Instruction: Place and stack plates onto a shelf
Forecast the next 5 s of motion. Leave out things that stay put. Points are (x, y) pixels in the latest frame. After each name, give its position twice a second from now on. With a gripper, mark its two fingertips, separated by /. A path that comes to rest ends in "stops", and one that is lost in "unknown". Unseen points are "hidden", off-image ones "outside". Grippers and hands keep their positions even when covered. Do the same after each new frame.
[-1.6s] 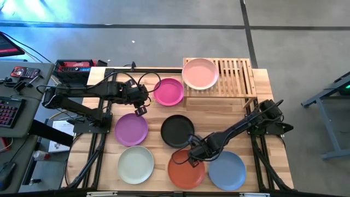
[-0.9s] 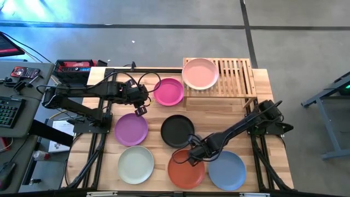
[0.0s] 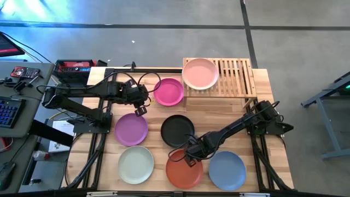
orange plate: (184, 169) (186, 152) (187, 135) (188, 118) (192, 102) (196, 86) (200, 71) stops
robot's left gripper: (142, 96)/(144, 99) (142, 96)/(144, 99) (142, 96)/(144, 99) (142, 96)/(144, 99) (144, 96)/(145, 99) (144, 94)/(146, 97) (143, 90)/(145, 93) (142, 87)/(144, 90) (143, 89)/(145, 92) (142, 106)/(144, 108) (139, 117)/(142, 119)
robot's right gripper: (197, 158)/(197, 158) (201, 154)/(201, 154) (202, 138)/(202, 138) (202, 104)/(202, 104) (216, 66)/(216, 66) (215, 61)/(215, 61) (215, 63)/(215, 63) (215, 63)/(215, 63) (213, 61)/(216, 60) (206, 59)/(208, 58) (199, 73)/(202, 72)

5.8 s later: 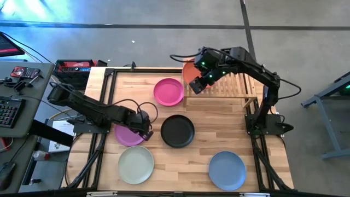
purple plate: (131, 129) (132, 127) (133, 125) (135, 124) (139, 120) (145, 115) (152, 110) (160, 105) (166, 102) (168, 100) (169, 99)
robot's left gripper: (145, 131)/(147, 133) (146, 133)/(148, 135) (146, 133)/(148, 135) (147, 135)/(147, 135) (142, 137)/(142, 137) (140, 130)/(140, 130) (144, 123)/(144, 123) (149, 118)/(149, 118) (155, 116)/(155, 116) (157, 114)/(157, 114) (159, 114)/(159, 114)
robot's right gripper: (195, 87)/(198, 84) (195, 87)/(198, 85) (195, 87)/(198, 85) (195, 87)/(198, 85) (195, 87)/(198, 85) (194, 89)/(197, 86) (190, 92)/(194, 90) (183, 93)/(187, 91) (181, 91)/(185, 89) (181, 90)/(185, 88) (183, 89)/(183, 89)

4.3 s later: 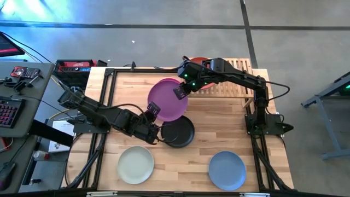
purple plate: (168, 101) (169, 99) (169, 99) (171, 101) (177, 96) (185, 83) (191, 77) (198, 72) stops
robot's left gripper: (156, 115)/(156, 115) (158, 114)/(158, 114) (159, 115)/(159, 115) (160, 113)/(159, 116) (161, 104)/(161, 109) (158, 89)/(158, 94) (153, 79)/(154, 84) (149, 72)/(150, 76) stops
robot's right gripper: (181, 91)/(185, 88) (183, 89)/(183, 89) (183, 89)/(183, 89) (185, 90)/(185, 90) (191, 85)/(191, 85) (197, 71)/(197, 71) (207, 57)/(207, 57) (210, 56)/(210, 56) (210, 60)/(210, 60) (209, 62)/(210, 62) (211, 58)/(213, 56)

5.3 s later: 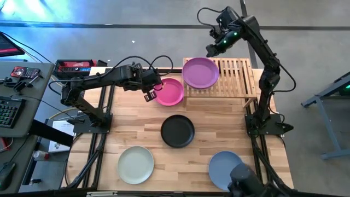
robot's left gripper: (147, 79)/(149, 83) (141, 88)/(143, 92) (136, 95)/(137, 99) (139, 98)/(140, 102) (139, 99)/(140, 103) (139, 99)/(140, 103) (141, 98)/(142, 102) stops
robot's right gripper: (207, 57)/(209, 56) (196, 76)/(198, 74) (190, 101)/(193, 99) (189, 136)/(193, 134) (193, 160)/(197, 158) (198, 172)/(202, 171) (205, 180)/(209, 179) (212, 184)/(216, 183) (212, 181)/(216, 180) (213, 180)/(215, 180) (209, 178)/(209, 178)

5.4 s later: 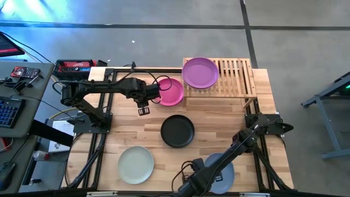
blue plate: (218, 173) (212, 162) (215, 141) (225, 112) (234, 83) (242, 64) (242, 64) (239, 71) (237, 75) stops
robot's right gripper: (204, 178)/(204, 178) (198, 170)/(198, 170) (191, 145)/(191, 145) (209, 118)/(209, 118) (224, 94)/(224, 94) (233, 78)/(233, 78) (238, 76)/(238, 76) (239, 84)/(239, 84) (236, 88)/(236, 88) stops

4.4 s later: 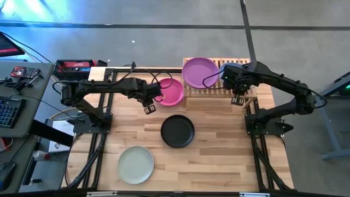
magenta plate: (168, 92) (168, 92) (168, 92) (168, 92) (168, 92) (168, 92) (168, 92) (167, 91) (163, 90) (158, 92) (156, 98)
robot's left gripper: (148, 97)/(149, 101) (148, 97)/(149, 101) (148, 98)/(149, 101) (151, 102)/(152, 105) (154, 99)/(154, 103) (155, 99)/(154, 103) (158, 100)/(157, 103) (158, 99)/(157, 103) (156, 101)/(156, 101) (154, 104)/(154, 104) (149, 109)/(149, 109)
robot's right gripper: (235, 91)/(235, 91) (237, 89)/(237, 89) (236, 90)/(236, 87) (230, 80)/(232, 78) (230, 76)/(232, 74) (230, 76)/(231, 74) (230, 76)/(231, 74) (229, 76)/(231, 74) (229, 75)/(231, 73) (228, 76)/(229, 74) (223, 87)/(225, 86)

